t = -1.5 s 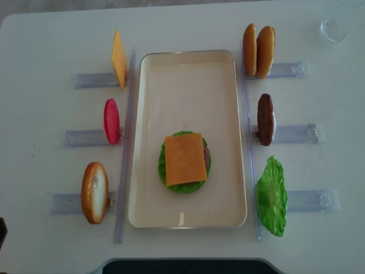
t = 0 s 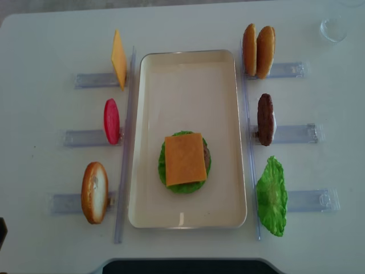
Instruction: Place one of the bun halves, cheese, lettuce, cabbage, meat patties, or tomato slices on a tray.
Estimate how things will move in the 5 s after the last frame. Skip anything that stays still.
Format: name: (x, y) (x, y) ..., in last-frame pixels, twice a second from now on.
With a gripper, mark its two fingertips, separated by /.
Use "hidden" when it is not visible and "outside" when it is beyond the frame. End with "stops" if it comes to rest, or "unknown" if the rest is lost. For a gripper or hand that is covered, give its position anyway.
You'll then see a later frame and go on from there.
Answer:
black robot gripper: outside outside outside outside outside (329, 5)/(353, 2) (280, 11)/(323, 9) (229, 18)/(269, 17) (225, 23)/(263, 22) (226, 28)/(264, 25) (227, 28)/(266, 24)

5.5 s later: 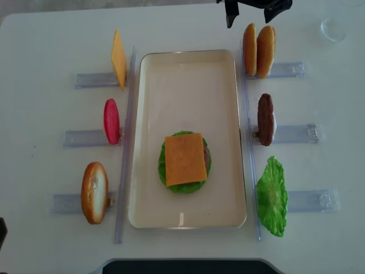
black robot gripper: (229, 28)/(266, 23) (230, 35)/(267, 28) (235, 33)/(271, 27) (239, 31)/(274, 26) (238, 38)/(272, 32) (235, 47)/(268, 42) (232, 55)/(264, 50) (232, 54)/(262, 50) (236, 56)/(259, 53) (244, 56)/(258, 54) (244, 51)/(258, 49)

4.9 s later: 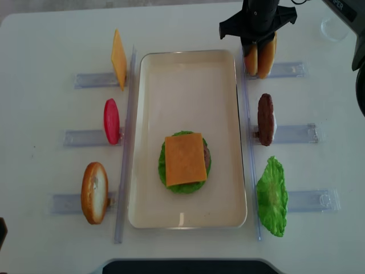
sesame top bun half: (251, 49) (245, 22) (249, 1) (255, 13) (261, 84) (257, 116) (246, 140) (213, 140) (179, 139) (170, 137) (173, 145)
black robot gripper: (245, 56)/(258, 54) (239, 27)/(253, 24) outside (250, 14)/(267, 11) (255, 88)/(274, 85) (252, 120)/(272, 118) (241, 145)/(262, 142) (209, 144)/(228, 141) (176, 143)/(195, 139) (167, 142)/(186, 139) (172, 151)/(190, 147)

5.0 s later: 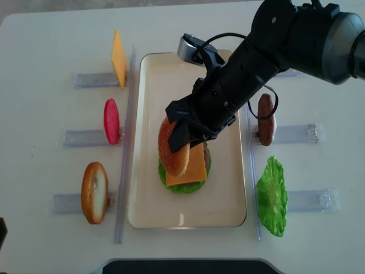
sesame top bun half: (173, 146) (180, 143) (178, 141) (176, 146) (173, 147) (174, 149) (175, 149) (175, 150) (176, 150) (180, 152) (184, 153)
black robot gripper: (172, 151)/(190, 147) (178, 148)/(196, 144) (176, 147)/(195, 143) (174, 151)/(193, 147) (172, 151)/(190, 148) (173, 154)/(191, 150) (174, 155)/(191, 151) (174, 155)/(192, 151) (175, 156)/(193, 151) (178, 159)/(199, 154) (179, 162)/(205, 156)

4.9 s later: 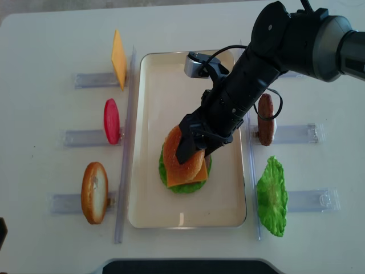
black robot gripper: (180, 162)/(204, 156) (179, 162)/(209, 155) (188, 160)/(218, 151) (194, 115)/(228, 104) (214, 72)/(252, 58) (266, 37)/(307, 27) (318, 16)/(362, 14) outside outside outside outside

